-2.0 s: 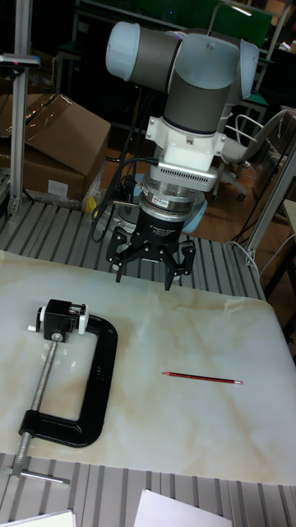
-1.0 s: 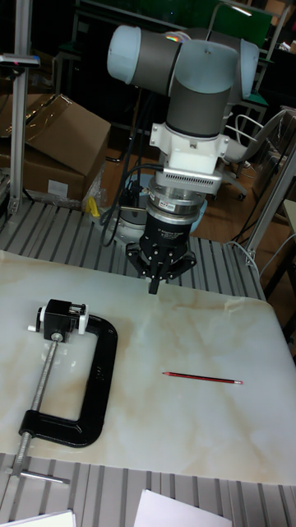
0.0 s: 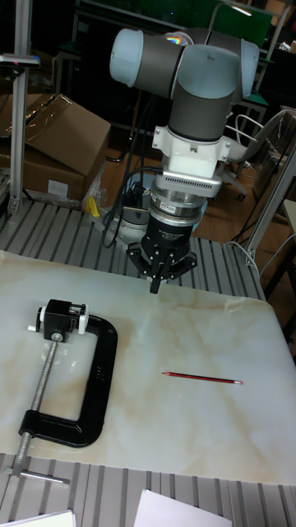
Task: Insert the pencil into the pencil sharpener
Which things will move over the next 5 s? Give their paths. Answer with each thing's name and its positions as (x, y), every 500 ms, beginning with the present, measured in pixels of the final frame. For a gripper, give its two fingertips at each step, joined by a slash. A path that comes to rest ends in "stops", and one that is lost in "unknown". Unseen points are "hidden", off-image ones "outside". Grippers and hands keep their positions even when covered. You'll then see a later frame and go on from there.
black two-finger gripper: (152, 292)/(155, 293) (153, 293)/(159, 294) (171, 306)/(185, 306) (175, 309)/(185, 308) (176, 312)/(181, 312) (179, 318)/(183, 317) (188, 330)/(191, 328) (192, 334)/(196, 332) (196, 336)/(199, 334) (199, 338)/(201, 336) (200, 341)/(203, 340)

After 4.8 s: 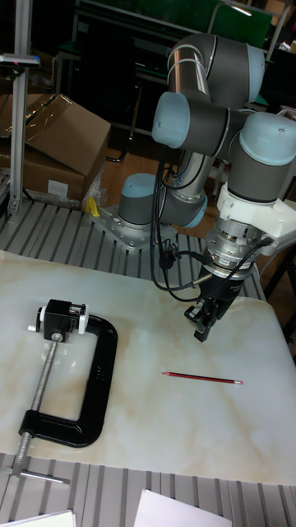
black two-finger gripper: (199, 339)/(202, 338) (201, 343)/(204, 342) (202, 343)/(205, 341) (203, 341)/(205, 339) (210, 341)/(212, 339) (204, 340)/(207, 338) (199, 339)/(202, 338) (199, 337)/(202, 335) (199, 335)/(202, 333) (196, 337)/(199, 335) (193, 342)/(195, 341)

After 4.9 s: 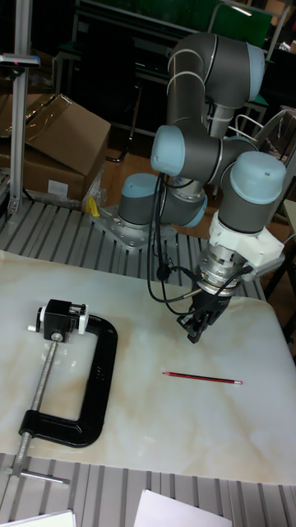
black two-finger gripper: (192, 341)/(195, 340) (196, 347)/(199, 346) (195, 343)/(198, 341) (192, 336)/(196, 334) (194, 333)/(197, 332) (195, 331)/(198, 330) (198, 329)/(201, 328) (209, 333)/(212, 332) (220, 336)/(223, 335) (223, 336)/(226, 335) (226, 337)/(229, 337)

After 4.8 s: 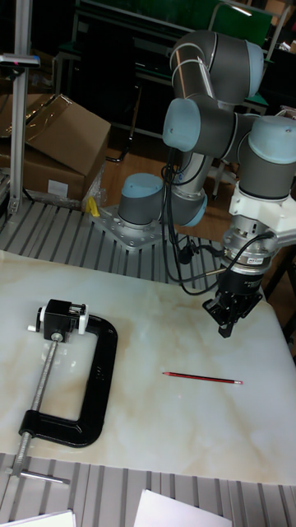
black two-finger gripper: (223, 336)/(227, 335) (230, 340)/(233, 339) (236, 344)/(240, 344) (240, 347)/(244, 347) (240, 351)/(245, 350) (240, 353)/(244, 352) (237, 353)/(242, 353) (236, 352)/(240, 351) (236, 351)/(240, 351) (236, 351)/(241, 350) (237, 350)/(242, 349)

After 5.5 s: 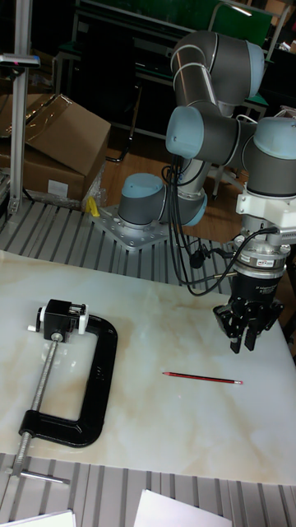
black two-finger gripper: (235, 352)/(250, 349) (238, 351)/(250, 349) (241, 351)/(250, 350) (243, 351)/(250, 350) (239, 351)/(256, 348) (235, 351)/(263, 346) (231, 351)/(268, 345) (232, 352)/(268, 346) (232, 354)/(268, 347) (231, 354)/(267, 347) (227, 350)/(261, 343)

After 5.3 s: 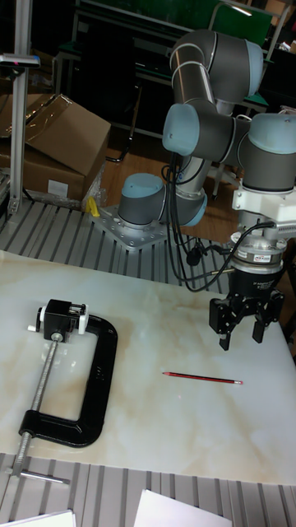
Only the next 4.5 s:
black two-finger gripper: (224, 348)/(257, 341) (224, 347)/(257, 341) (224, 346)/(258, 341) (220, 340)/(242, 337) (214, 332)/(223, 332) (208, 329)/(216, 330) (200, 328)/(219, 329) (204, 331)/(220, 330) (207, 336)/(222, 333) (209, 344)/(225, 340)

